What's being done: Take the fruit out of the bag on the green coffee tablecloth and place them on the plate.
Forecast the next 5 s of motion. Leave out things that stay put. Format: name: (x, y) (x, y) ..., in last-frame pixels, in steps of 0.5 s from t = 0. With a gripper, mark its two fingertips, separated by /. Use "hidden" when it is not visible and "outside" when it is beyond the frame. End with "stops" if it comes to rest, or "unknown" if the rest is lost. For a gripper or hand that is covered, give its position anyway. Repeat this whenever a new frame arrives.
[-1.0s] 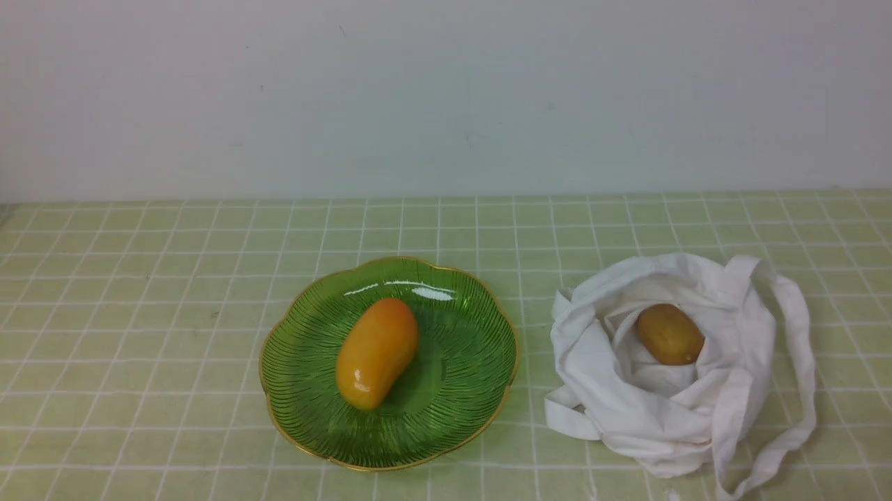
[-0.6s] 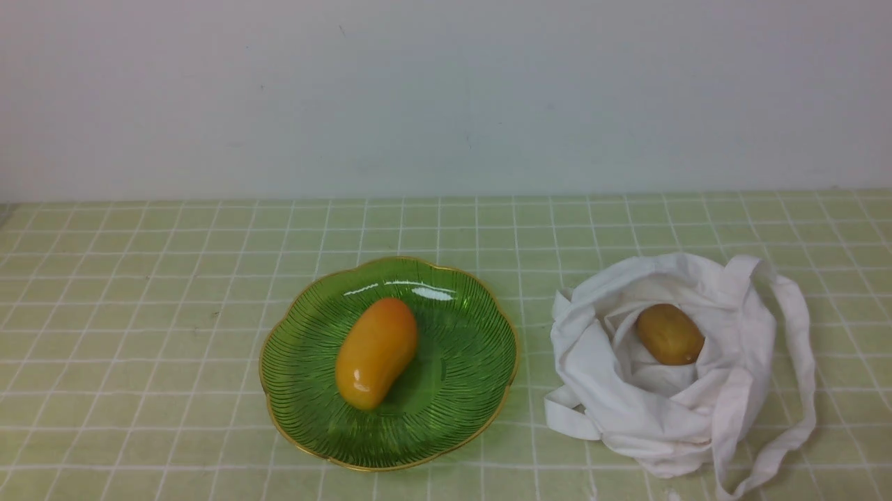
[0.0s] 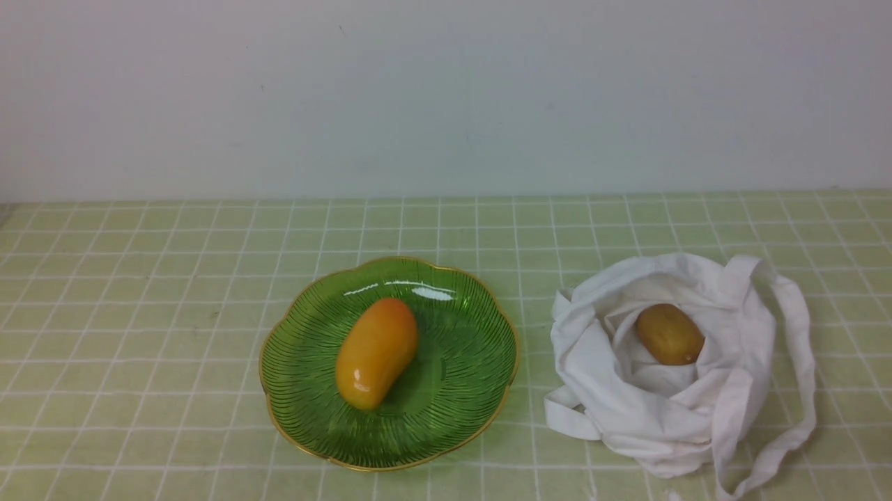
brown kiwi: (669, 334) (669, 334) (669, 334) (669, 334) (669, 334) (676, 322) (682, 296) (670, 322) (658, 320) (610, 307) (531, 301)
white cloth bag: (673, 366) (673, 366) (673, 366) (673, 366) (673, 367) (678, 363) (689, 353) (681, 365) stops
robot's right gripper: outside outside (868, 349)/(868, 349) (705, 305)/(711, 303) (650, 330)/(700, 309) (663, 328)/(702, 314) (671, 299)/(713, 285) (644, 327)/(689, 317) (623, 332)/(672, 313) (629, 325)/(665, 308) (593, 316)/(632, 300)

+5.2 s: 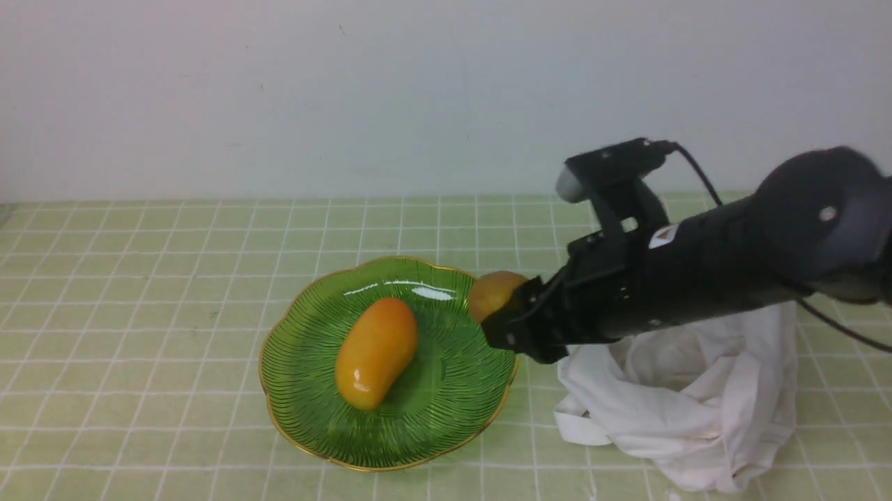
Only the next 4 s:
brown kiwi: (499, 299) (453, 353) (441, 364) stops
robot's right gripper: (495, 330)/(532, 310) (433, 377)/(477, 354) (540, 292)/(551, 286) (831, 126)/(831, 126) outside outside outside stops

